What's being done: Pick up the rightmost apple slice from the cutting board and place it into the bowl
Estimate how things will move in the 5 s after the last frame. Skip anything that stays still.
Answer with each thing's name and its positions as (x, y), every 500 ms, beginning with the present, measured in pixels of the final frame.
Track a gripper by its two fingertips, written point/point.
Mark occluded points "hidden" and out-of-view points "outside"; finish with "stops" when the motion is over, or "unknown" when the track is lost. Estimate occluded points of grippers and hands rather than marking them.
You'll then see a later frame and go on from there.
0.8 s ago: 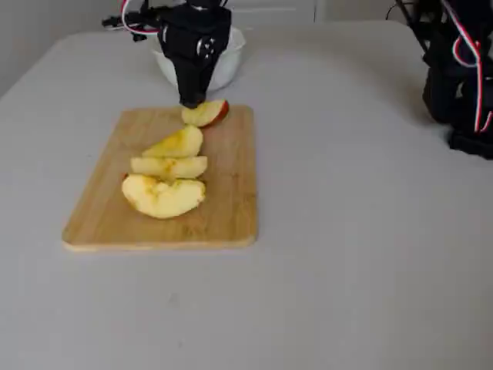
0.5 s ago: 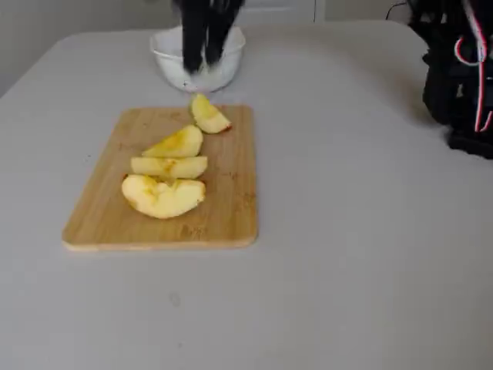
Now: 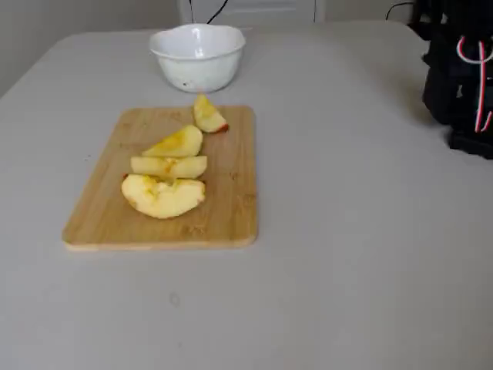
red-skinned apple slice: (209, 116) (209, 116) (209, 116) (209, 116) (212, 114) (216, 112) (219, 98) (220, 33) hidden hidden hidden
black robot gripper: outside outside outside outside outside outside (208, 102)/(230, 95) (207, 36)/(235, 31) (199, 16)/(232, 15) (186, 26)/(223, 31) outside

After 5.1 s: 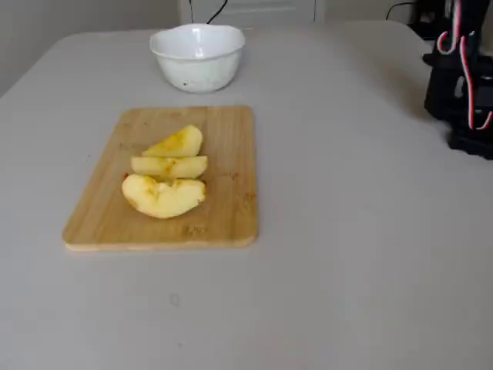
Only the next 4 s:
black robot gripper: outside outside (346, 67)/(350, 72) (343, 77)/(347, 82) (341, 83)/(345, 89) stops

